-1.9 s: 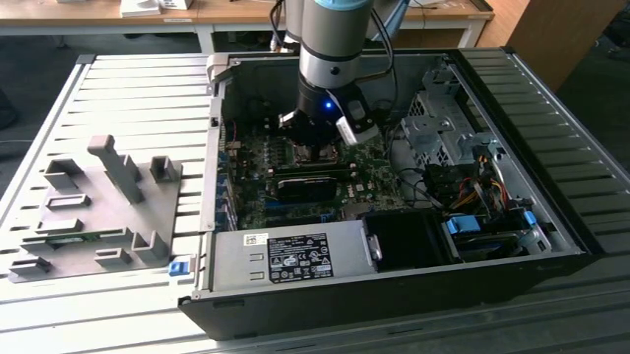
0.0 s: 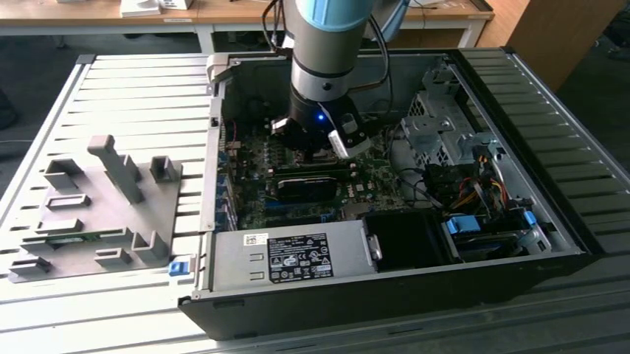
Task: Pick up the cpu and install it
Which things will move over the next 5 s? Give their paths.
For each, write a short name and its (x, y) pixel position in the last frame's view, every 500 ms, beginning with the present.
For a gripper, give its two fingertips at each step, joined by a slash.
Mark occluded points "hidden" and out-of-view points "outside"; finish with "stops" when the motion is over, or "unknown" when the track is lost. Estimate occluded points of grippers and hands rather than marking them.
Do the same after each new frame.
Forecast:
gripper: (309, 164)/(308, 164) (305, 166)/(305, 166) (305, 168)/(305, 168) (303, 168)/(303, 168) (301, 168)/(301, 168) (300, 167)/(300, 168) stops

